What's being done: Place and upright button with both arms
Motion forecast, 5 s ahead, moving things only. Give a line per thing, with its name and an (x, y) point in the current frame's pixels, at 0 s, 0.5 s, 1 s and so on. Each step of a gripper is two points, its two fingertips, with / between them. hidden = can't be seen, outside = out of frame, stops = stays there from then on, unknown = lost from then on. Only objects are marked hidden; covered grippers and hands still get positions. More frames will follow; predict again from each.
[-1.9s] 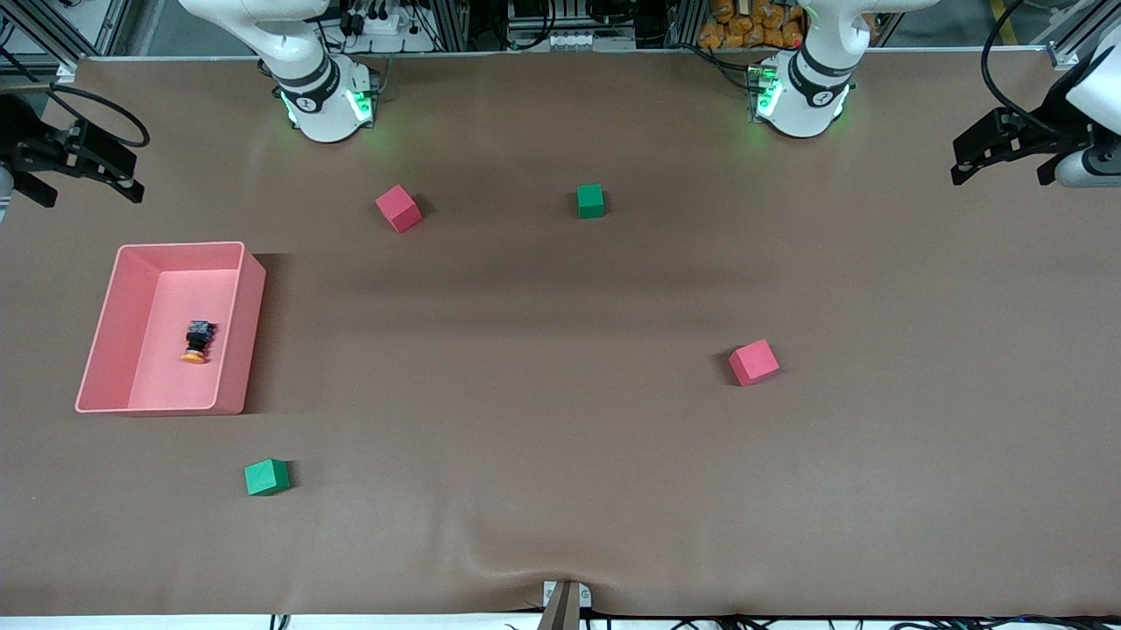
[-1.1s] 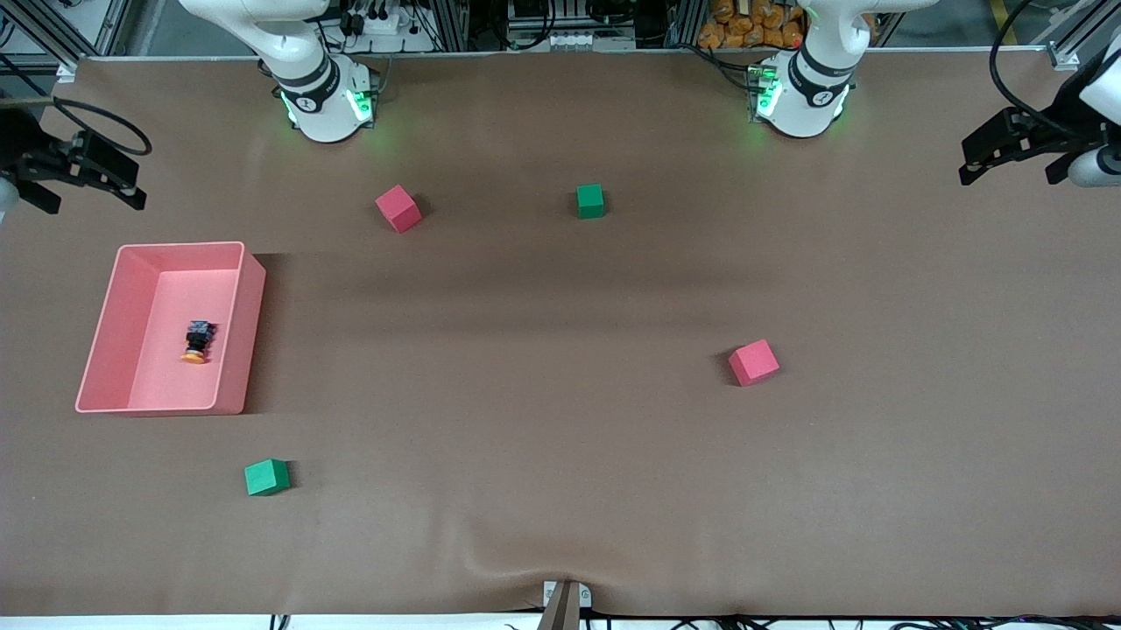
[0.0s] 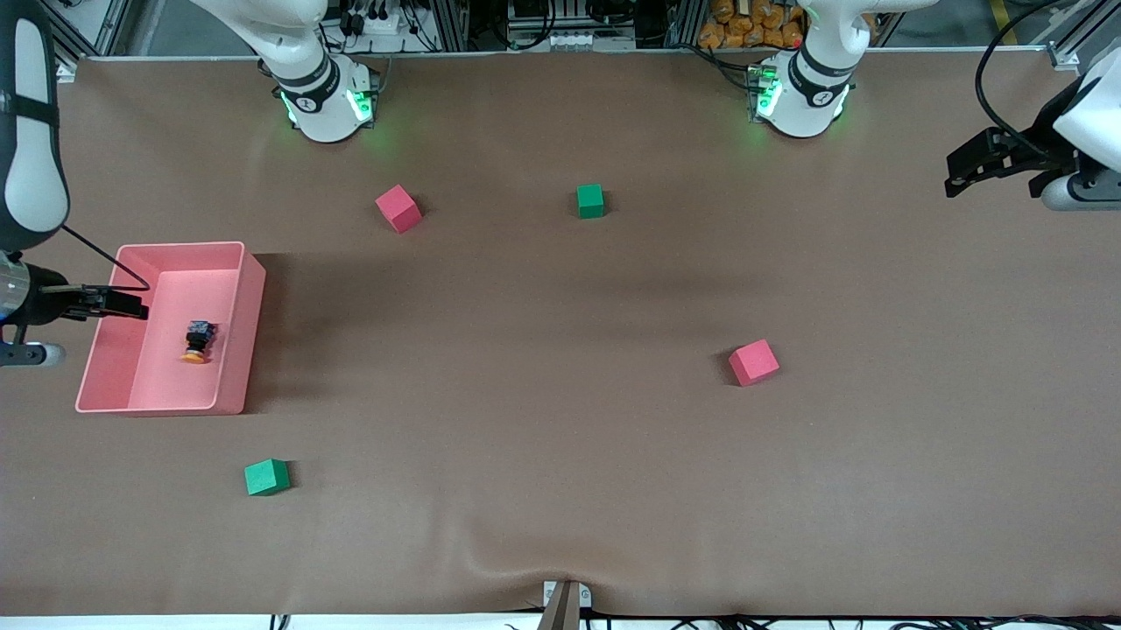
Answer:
black push button with orange cap: (198, 341) (198, 341) (198, 341) (198, 341) (195, 343) (194, 349) (196, 356) (244, 355) (381, 339) (518, 323) (597, 313)
robot's left gripper: (950, 192)/(1028, 191) (944, 201)/(1020, 200) (932, 202)/(1008, 203) (929, 207)/(1004, 208) (929, 212)/(1003, 213) (935, 213)/(1009, 213) (929, 213)/(1004, 214) (918, 227)/(992, 228) (913, 251)/(987, 252) (874, 253)/(944, 258) (824, 244)/(888, 253)
robot's right gripper: (87, 314)/(143, 313) (126, 327)/(175, 323) (149, 336)/(194, 332) (163, 340)/(206, 336) (181, 341)/(207, 339) (174, 345)/(193, 343) (133, 350)/(155, 347) (254, 359)/(277, 359) (454, 366)/(476, 367) (556, 330)/(576, 327) (584, 315)/(603, 311)

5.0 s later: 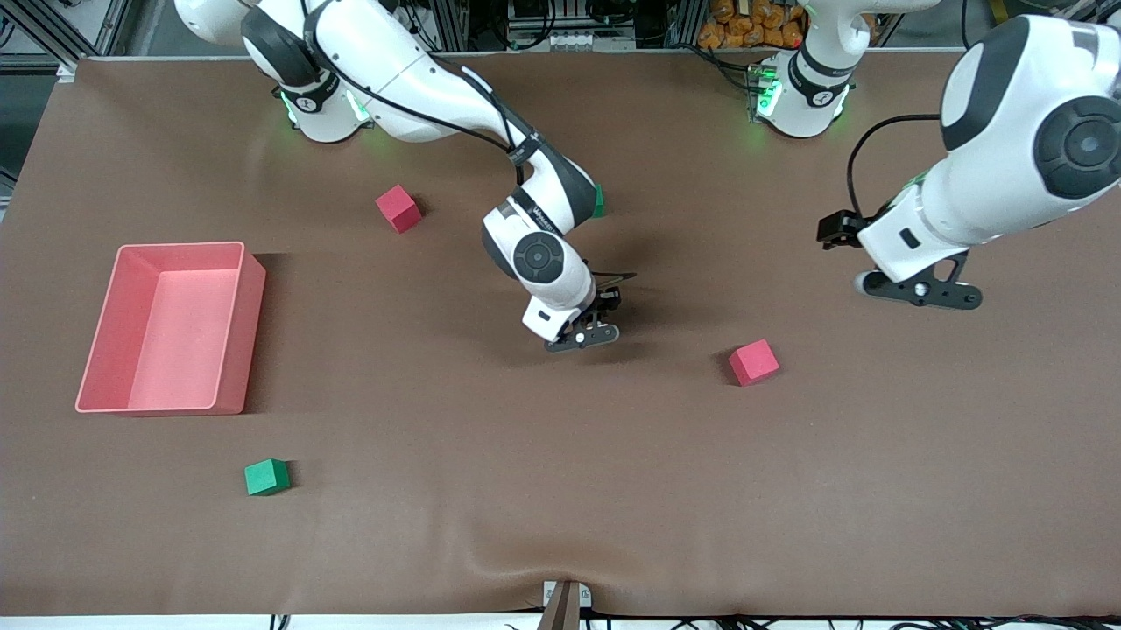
robot's left gripper: (827, 244)/(892, 253) (793, 252)/(851, 263) (753, 253)/(807, 267) (694, 270)/(747, 277) (629, 295)/(678, 297) (588, 301)/(635, 301) (580, 303)/(625, 304) (577, 304)/(615, 304) (578, 302)/(614, 303) (582, 302)/(611, 302) (588, 304)/(607, 304)
robot's right gripper: (583, 316)/(603, 311) (572, 324)/(614, 315) (516, 380)/(566, 374) (323, 385)/(379, 398) (174, 345)/(227, 369) (66, 252)/(127, 274) (79, 212)/(143, 225) (84, 210)/(157, 219) (62, 215)/(137, 225) stops

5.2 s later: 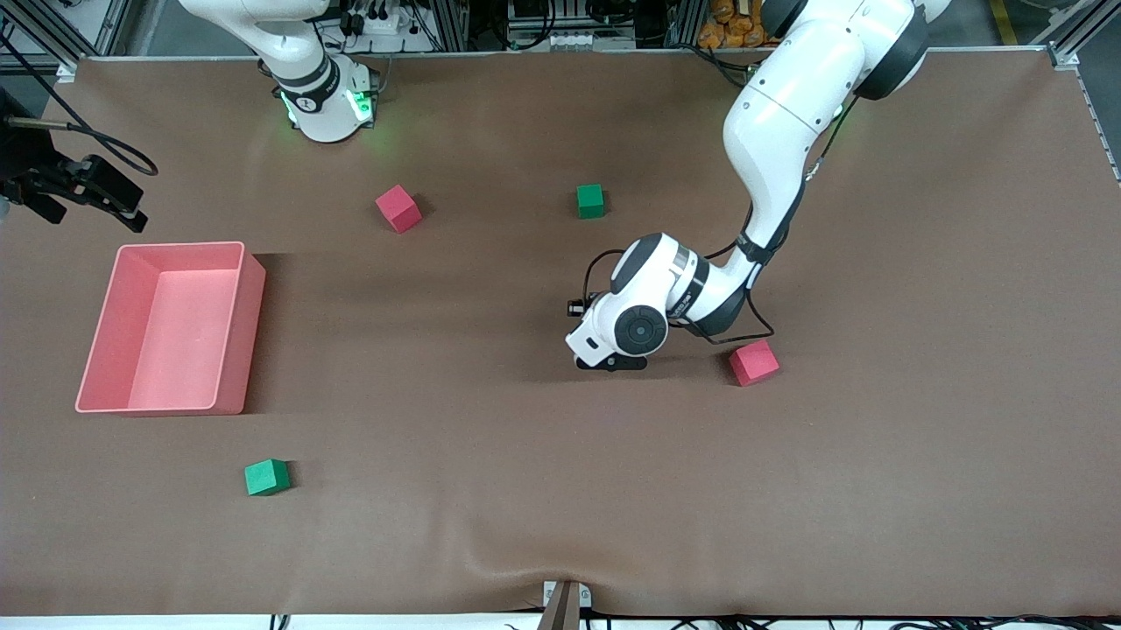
robot's left gripper: (586, 304)/(605, 304) (573, 316)/(592, 316) (540, 335)/(560, 335) (517, 336)/(537, 334) (510, 332)/(530, 328) (513, 337)/(532, 333) (516, 340)/(536, 336) (517, 343)/(537, 340) (499, 334)/(542, 328) (468, 295)/(513, 286) (470, 258)/(521, 243)

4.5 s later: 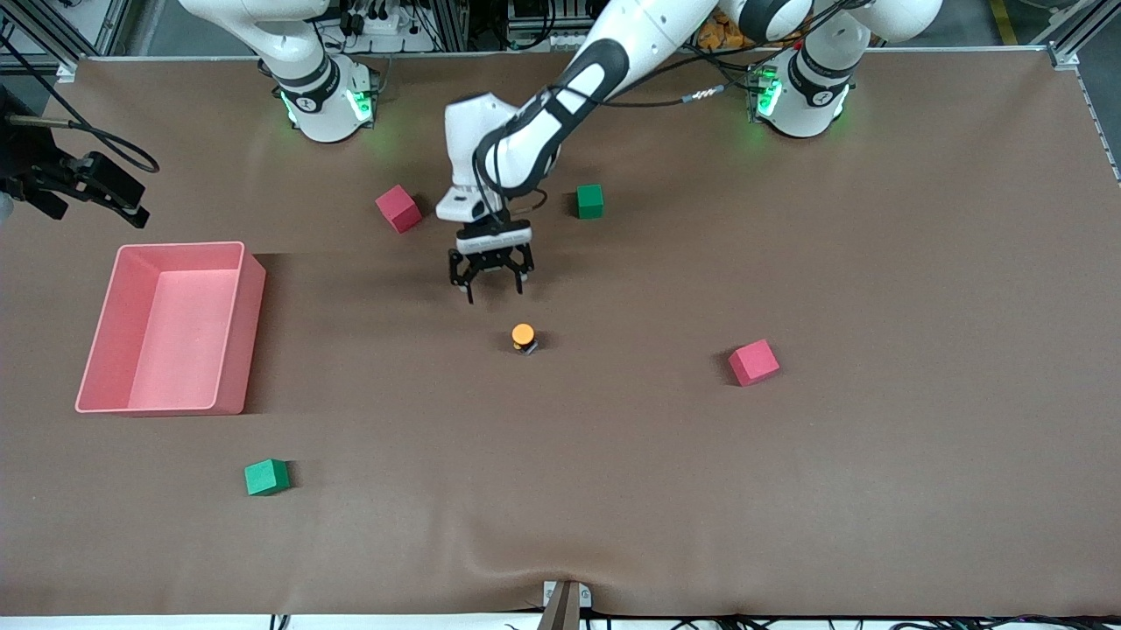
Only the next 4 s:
robot's left gripper: (471, 299)/(515, 290) (467, 257)/(518, 242) (597, 280)/(659, 262) (760, 258)/(833, 240) (896, 272)/(971, 261) (902, 248)/(973, 239) (940, 201)/(1014, 195) (953, 186)/(1028, 181) (967, 185)/(1043, 178)

